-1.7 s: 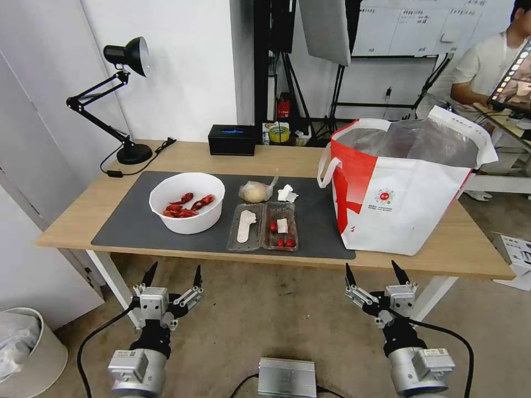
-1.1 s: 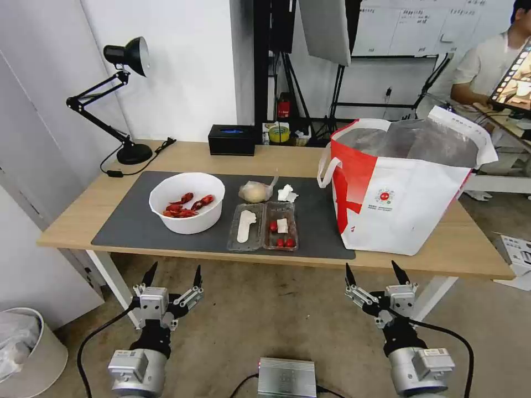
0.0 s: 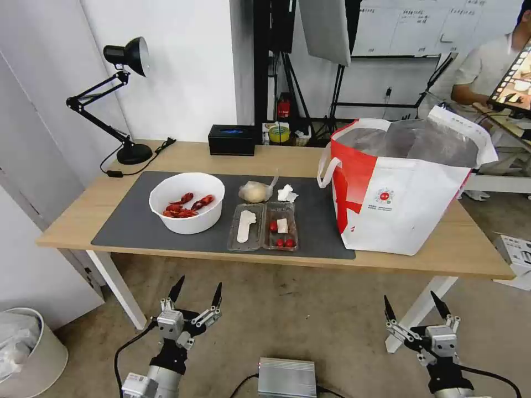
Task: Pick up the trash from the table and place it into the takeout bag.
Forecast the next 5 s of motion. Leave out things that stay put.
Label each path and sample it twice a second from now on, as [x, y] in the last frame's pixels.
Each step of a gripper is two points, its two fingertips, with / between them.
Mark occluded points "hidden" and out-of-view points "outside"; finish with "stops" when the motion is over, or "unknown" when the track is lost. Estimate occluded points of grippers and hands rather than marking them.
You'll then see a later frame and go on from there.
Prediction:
clear plastic clamshell box with tomatoes: [263, 226] [263, 226] [263, 226] [263, 226] [263, 226] [263, 226] [263, 226] [263, 225] [269, 223] [277, 223] [280, 224]
left gripper: [184, 275]/[221, 282] [195, 269]/[228, 272] [205, 262]/[236, 262] [229, 262]/[255, 247] [235, 258]/[257, 237] [236, 254]/[256, 232] [238, 248]/[254, 226] [235, 241]/[253, 221] [242, 233]/[265, 219] [256, 225]/[283, 220] [265, 221]/[285, 222]
right gripper: [385, 295]/[431, 290] [383, 289]/[429, 284] [382, 283]/[428, 278] [381, 280]/[428, 275] [382, 283]/[429, 278] [382, 287]/[428, 283] [382, 291]/[428, 287] [381, 294]/[427, 290] [380, 294]/[425, 291] [379, 293]/[423, 290] [368, 282]/[411, 279]

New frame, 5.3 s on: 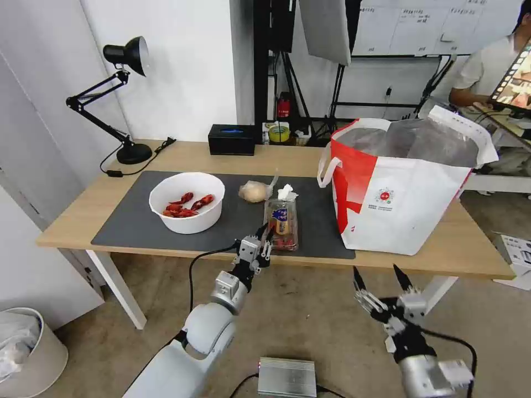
clear plastic clamshell box with tomatoes: [280, 225] [280, 225] [280, 225] [280, 225] [280, 224] [280, 224] [280, 223] [279, 222] [278, 221] [278, 215] [284, 200]
left gripper: [268, 222]/[275, 225] [271, 226]/[274, 226] [274, 235]/[276, 235] [271, 234]/[274, 234] [271, 234]/[274, 234] [271, 235]/[274, 235] [271, 237]/[273, 237] [270, 237]/[272, 237] [259, 229]/[267, 232] [233, 224]/[256, 232] [207, 236]/[240, 246]
right gripper: [354, 265]/[393, 264] [324, 245]/[362, 247] [314, 234]/[347, 237] [304, 222]/[334, 231] [285, 217]/[315, 234] [274, 215]/[301, 236] [275, 219]/[296, 234] [278, 221]/[290, 230] [283, 219]/[286, 222] [282, 213]/[286, 216] [290, 197]/[293, 200]

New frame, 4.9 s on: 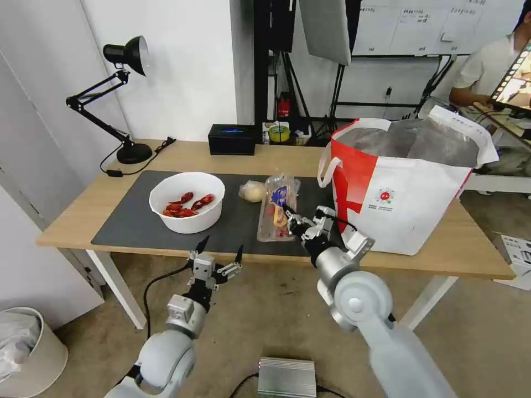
clear plastic clamshell box with tomatoes: [278, 209] [309, 166] [375, 114] [402, 106] [409, 114] [404, 132] [402, 143] hidden hidden hidden hidden
left gripper: [209, 235]/[242, 245] [197, 240]/[231, 250] [192, 240]/[227, 250] [193, 242]/[228, 252] [194, 244]/[229, 253] [195, 246]/[231, 254] [196, 247]/[232, 255] [197, 245]/[233, 254] [193, 242]/[229, 251] [187, 242]/[224, 249] [184, 243]/[222, 249]
right gripper: [283, 205]/[286, 208] [316, 167]/[319, 170] [384, 115]/[387, 118] [410, 105]/[413, 108] [418, 110]/[421, 113] [415, 125]/[417, 128] [411, 130]/[416, 143] [410, 114]/[421, 144] [398, 116]/[426, 139] [365, 180]/[399, 188] [348, 219]/[385, 223]

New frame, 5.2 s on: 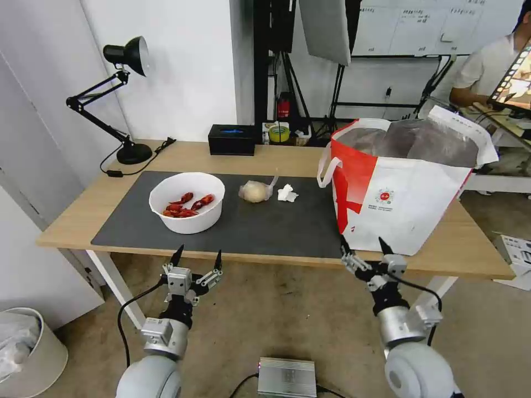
left gripper: [183, 244]/[221, 249] [182, 247]/[219, 252] [184, 251]/[221, 256] [184, 251]/[221, 256] [184, 250]/[221, 255] [185, 251]/[223, 257] [185, 253]/[223, 259] [185, 255]/[222, 261] [184, 257]/[221, 262] [187, 258]/[224, 265] [189, 260]/[226, 266]
right gripper: [341, 235]/[379, 236] [328, 254]/[365, 253] [324, 261]/[361, 259] [315, 254]/[353, 252] [299, 237]/[337, 234] [279, 208]/[314, 206] [268, 187]/[301, 187] [265, 174]/[295, 176] [266, 178]/[294, 178] [272, 183]/[299, 183] [276, 186]/[298, 186]

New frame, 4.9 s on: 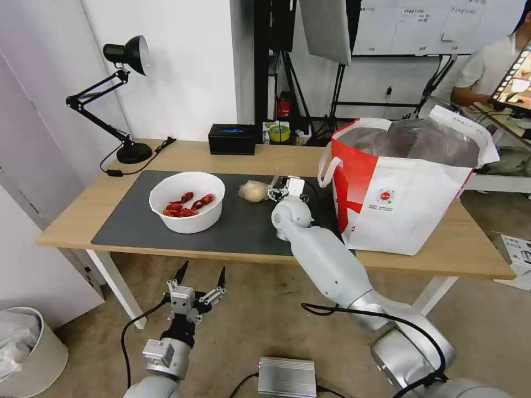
crumpled white tissue: [287, 194] hidden hidden hidden [290, 182] [308, 197] [353, 215] [363, 197] [426, 143] [432, 116] [437, 103]
right gripper: [273, 186]/[299, 186] [287, 186]/[294, 186] [289, 186]/[293, 186] [287, 182]/[291, 182] [285, 179]/[290, 179] [301, 192]/[305, 192] [344, 204]/[348, 204] [353, 185]/[358, 185] [413, 131]/[418, 130] [421, 108]/[426, 108] [426, 100]/[431, 100]

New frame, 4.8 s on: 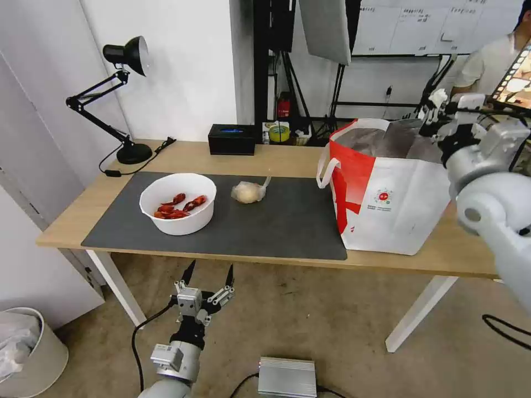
crumpled white tissue: [438, 99] [436, 110] [420, 140] hidden hidden hidden hidden hidden hidden hidden hidden
right gripper: [426, 95]/[431, 95] [424, 108]/[429, 108] [416, 121]/[435, 118] [402, 117]/[438, 114] [370, 126]/[411, 122] [336, 153]/[376, 147] [323, 196]/[362, 190] [320, 228]/[360, 222] [315, 245]/[354, 239] [310, 256]/[349, 250] [302, 245]/[341, 238]

